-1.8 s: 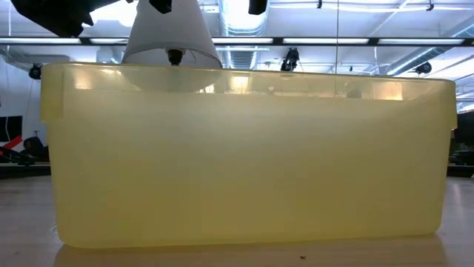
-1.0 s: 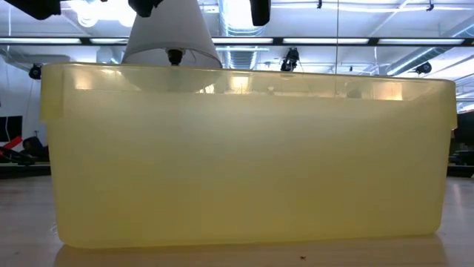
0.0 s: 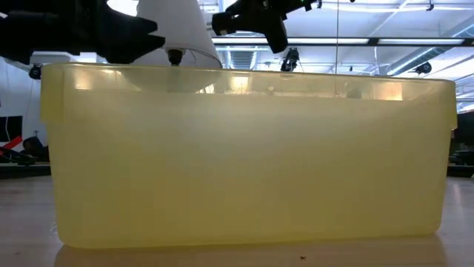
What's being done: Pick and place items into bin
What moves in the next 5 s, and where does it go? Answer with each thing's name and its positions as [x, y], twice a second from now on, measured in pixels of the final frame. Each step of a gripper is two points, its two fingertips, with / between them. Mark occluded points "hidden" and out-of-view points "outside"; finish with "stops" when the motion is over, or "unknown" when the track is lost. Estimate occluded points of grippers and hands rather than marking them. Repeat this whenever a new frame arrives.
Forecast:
robot's right gripper: [226, 25]/[227, 15] [229, 33]/[229, 25] [238, 53]/[238, 45] [245, 67]/[244, 60] [253, 81]/[252, 73] [263, 96]/[262, 89] [274, 110]/[273, 104] [286, 129]/[285, 123] [291, 139]/[290, 134] [291, 141]/[290, 137] [295, 145]/[293, 142]

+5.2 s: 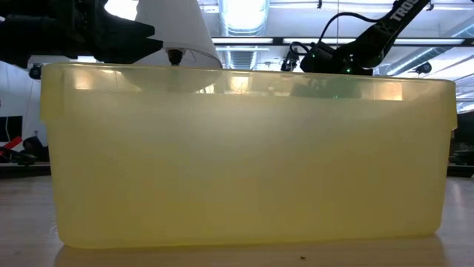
robot's right gripper: [294, 145]/[292, 142] [294, 145]/[292, 141] [291, 142]/[290, 139] [298, 139]/[302, 142] [355, 151]/[364, 154] [419, 144]/[434, 144] outside outside outside outside outside

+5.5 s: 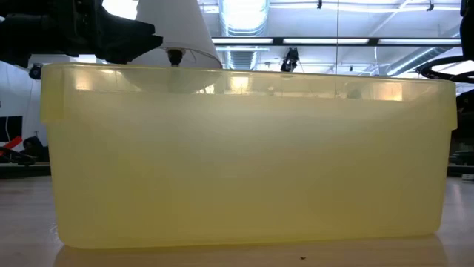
coiled black cable: hidden hidden [465, 175] [462, 169] [460, 163] [441, 139] [366, 45] [361, 15] [359, 20] [340, 25] [324, 25]
robot's right gripper: outside outside outside outside [437, 144]/[437, 144] [412, 128]/[412, 128] [365, 47]/[365, 47] outside outside [353, 6]/[353, 6] [330, 31]/[330, 32]

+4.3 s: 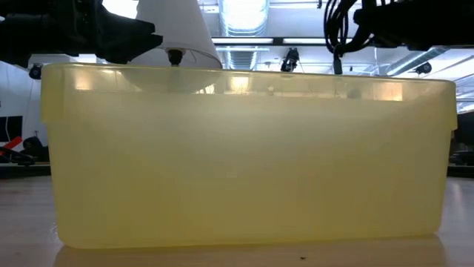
coiled black cable: [346, 25] [330, 25] [314, 25] [281, 26] [265, 25] [240, 42] [237, 64] [240, 85] [240, 98] [239, 105] [239, 105]
robot's right gripper: [353, 16]/[353, 16] [340, 19]/[339, 19] [336, 11]/[335, 11] [299, 17]/[298, 17] [281, 17]/[281, 17] [246, 34]/[246, 34] [243, 73]/[242, 74] [248, 99]/[248, 99] [254, 120]/[254, 120] stops

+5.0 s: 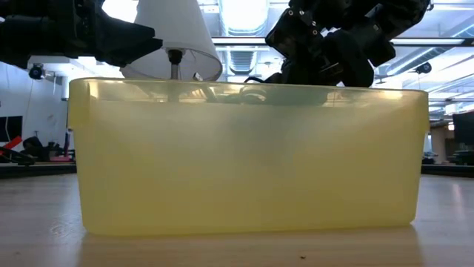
coiled black cable: [239, 105] [241, 171] [240, 176] stops
robot's right gripper: [254, 120]/[254, 120] [252, 114]/[249, 116] [258, 97]/[250, 104] [305, 92]/[293, 108] [396, 79]/[364, 105] outside outside outside outside outside outside

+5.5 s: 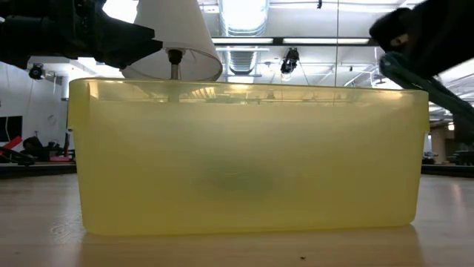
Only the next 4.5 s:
green braided cable: [433, 92] [418, 72] [402, 53] [386, 39] [370, 34] [330, 34] [294, 44] [281, 53] [278, 53] [273, 53]
robot's right gripper: [411, 81]/[404, 83] [384, 61]/[383, 62] [384, 26]/[384, 26] [388, 15]/[387, 15] outside outside outside [277, 31]/[276, 30] [275, 27]/[275, 26] [270, 16]/[265, 11]

